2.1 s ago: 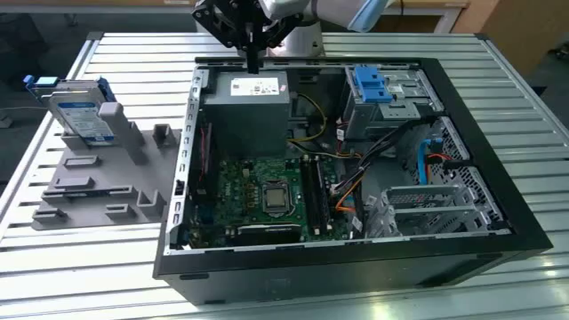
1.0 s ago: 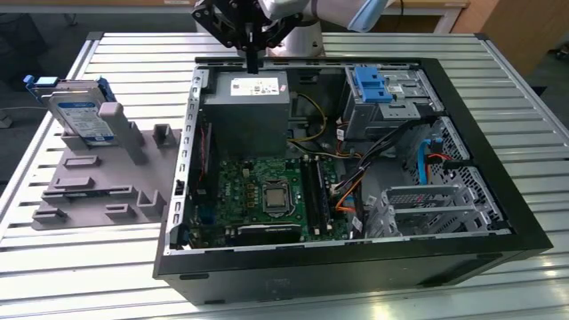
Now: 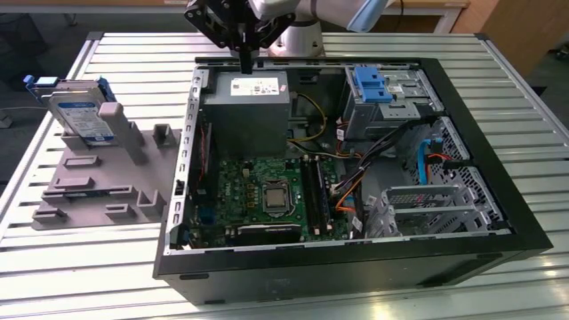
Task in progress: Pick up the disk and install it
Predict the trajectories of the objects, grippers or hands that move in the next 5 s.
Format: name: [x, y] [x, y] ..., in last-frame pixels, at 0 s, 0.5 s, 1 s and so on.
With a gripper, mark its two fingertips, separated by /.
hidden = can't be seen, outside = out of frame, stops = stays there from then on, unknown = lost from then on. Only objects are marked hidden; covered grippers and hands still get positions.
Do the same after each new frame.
black two-finger gripper: [246, 73]/[250, 67] [243, 73]/[246, 67] [239, 73]/[242, 67] [235, 74]/[239, 67] [233, 74]/[236, 68] [231, 74]/[235, 68] [230, 74]/[234, 68] [229, 74]/[233, 68] stops

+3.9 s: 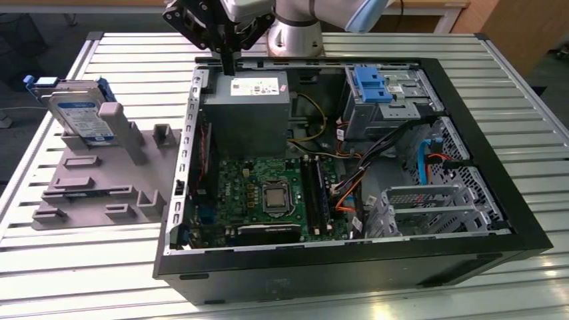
black two-finger gripper: [229, 75]/[232, 68] [227, 75]/[230, 68] [225, 75]/[229, 68] [224, 75]/[227, 68] [222, 75]/[226, 68] [221, 75]/[225, 69] [219, 75]/[223, 69] [218, 75]/[222, 69] stops

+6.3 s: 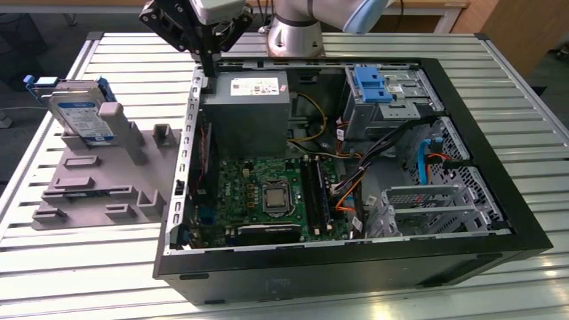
black two-finger gripper: [210, 76]/[214, 70] [208, 76]/[213, 70] [207, 76]/[211, 70] [205, 76]/[210, 70] [204, 76]/[208, 70] [203, 77]/[207, 70] [202, 77]/[206, 71] [201, 77]/[205, 71] stops

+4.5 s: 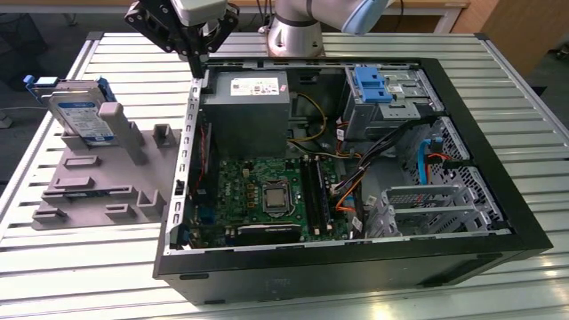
black two-finger gripper: [198, 77]/[203, 71] [197, 77]/[202, 71] [196, 77]/[201, 71] [195, 77]/[200, 71] [195, 77]/[199, 71] [193, 77]/[197, 71] [192, 78]/[196, 71] [190, 78]/[195, 71] [188, 78]/[193, 71] [185, 79]/[190, 71] [183, 79]/[187, 72]

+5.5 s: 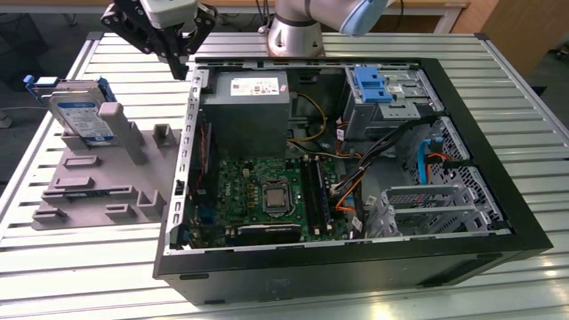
black two-finger gripper: [180, 79]/[184, 72] [178, 79]/[183, 72] [178, 79]/[182, 72] [178, 79]/[182, 72] [172, 79]/[177, 72] [165, 79]/[170, 72] [156, 77]/[161, 69] [149, 74]/[154, 67] [143, 72]/[148, 64] stops

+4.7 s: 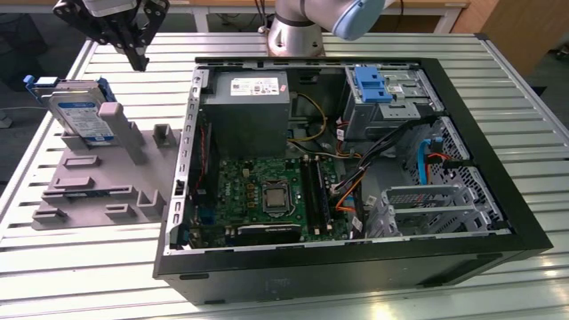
black two-finger gripper: [140, 70]/[145, 64] [139, 70]/[144, 64] [138, 70]/[143, 64] [136, 70]/[141, 64] [133, 70]/[138, 64] [129, 70]/[134, 64] [124, 71]/[129, 64] [119, 71]/[124, 64] [114, 71]/[120, 64] [113, 71]/[119, 64] [106, 71]/[111, 64]

